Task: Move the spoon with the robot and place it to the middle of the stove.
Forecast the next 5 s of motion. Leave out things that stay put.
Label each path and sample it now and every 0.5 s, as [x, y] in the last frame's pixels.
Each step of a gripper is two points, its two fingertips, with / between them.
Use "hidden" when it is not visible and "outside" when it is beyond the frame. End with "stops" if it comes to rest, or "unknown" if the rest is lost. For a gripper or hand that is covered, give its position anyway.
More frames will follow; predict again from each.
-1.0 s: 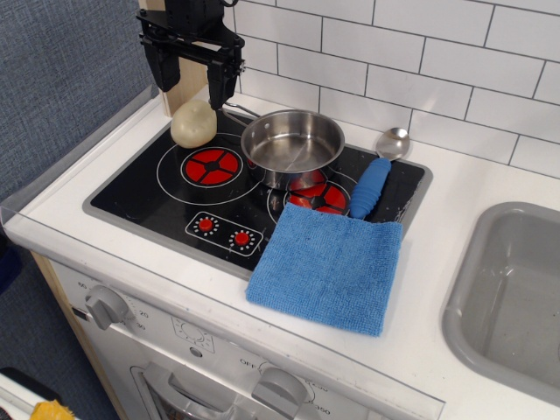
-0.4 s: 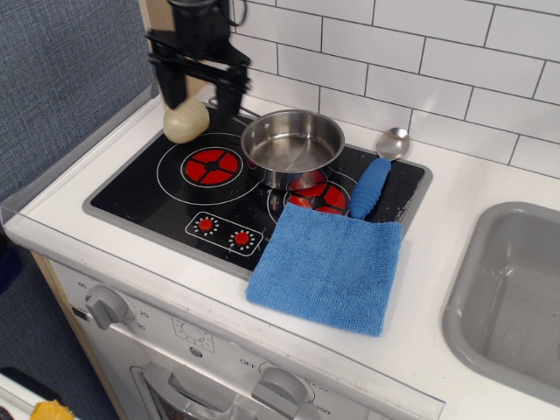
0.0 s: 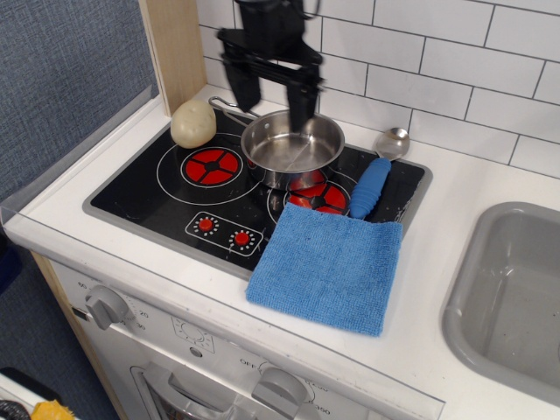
blue-handled spoon: [378, 173] [378, 173] [378, 173] [376, 172] [374, 171] [380, 159] [388, 102] [255, 96] [142, 149] [161, 171] [179, 192]
black robot gripper: [248, 109]/[299, 129] [304, 144]/[356, 165] [339, 172]/[391, 195] [342, 184]/[387, 204] [347, 192]/[382, 207] [350, 180]/[381, 194] [353, 125]/[385, 136] [220, 120]/[246, 132] [103, 175]/[128, 189] [123, 195]/[148, 209] [143, 215]/[169, 229]

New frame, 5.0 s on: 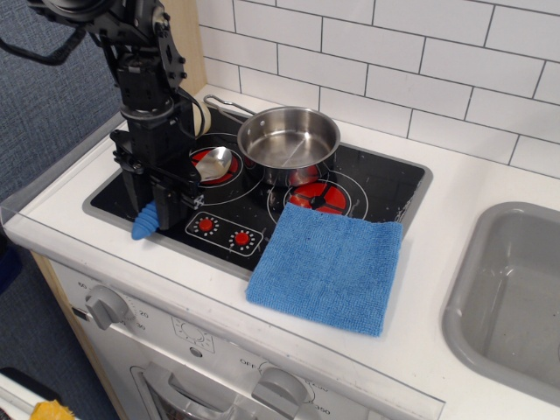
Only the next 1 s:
black robot gripper: [143, 215]/[169, 229] [136, 202]/[178, 225] [135, 182]/[185, 211]

